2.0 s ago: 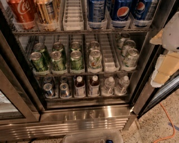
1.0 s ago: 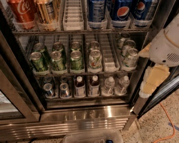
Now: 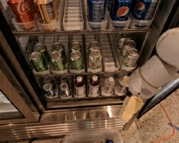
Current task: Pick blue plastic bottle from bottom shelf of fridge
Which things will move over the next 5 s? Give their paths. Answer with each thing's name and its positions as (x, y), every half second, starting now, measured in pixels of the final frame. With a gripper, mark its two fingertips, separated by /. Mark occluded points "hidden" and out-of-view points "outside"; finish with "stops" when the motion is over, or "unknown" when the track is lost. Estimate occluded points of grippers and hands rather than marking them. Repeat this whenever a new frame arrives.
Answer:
robot gripper: (122, 122)/(121, 83) (114, 125)/(119, 88) (109, 123)/(118, 90) (106, 124)/(116, 91) (96, 131)/(110, 97) (85, 135)/(104, 103) (81, 130)/(105, 104) (80, 126)/(106, 103) (79, 121)/(108, 101) (80, 115)/(111, 98) (86, 104)/(117, 93)

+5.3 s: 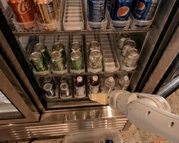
robot gripper: (90, 97)/(121, 90) (89, 98)/(119, 92) (84, 105)/(115, 98) (81, 107)/(112, 101) (81, 109)/(111, 103) (81, 110)/(110, 103) (75, 111)/(103, 102) (71, 110)/(98, 99) (73, 106)/(100, 97) (75, 103)/(102, 97) (75, 102)/(102, 96)

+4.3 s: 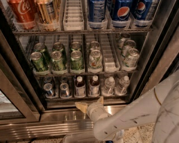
robot gripper: (75, 104)/(102, 97) (75, 103)/(102, 97) (74, 102)/(101, 96) (74, 100)/(101, 96) (76, 96)/(103, 94) (79, 94)/(104, 92) (83, 93)/(104, 91) (86, 91)/(103, 90) (86, 90)/(104, 89) (86, 88)/(104, 87) (86, 86)/(103, 86)

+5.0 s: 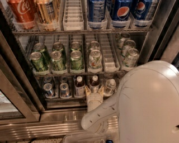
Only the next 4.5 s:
blue-labelled plastic bottle of dark drink: (94, 86) (94, 85) (93, 85) (94, 85) (94, 85) (94, 85) (94, 85) (94, 85) (96, 84) (99, 84)
robot gripper: (86, 86)/(103, 86) (86, 85)/(102, 84) (87, 84)/(100, 84) (87, 84)/(100, 83) (87, 84)/(100, 83) (87, 84)/(100, 83) (86, 84)/(100, 83) (86, 84)/(101, 83) (88, 83)/(103, 84) (89, 84)/(106, 85)

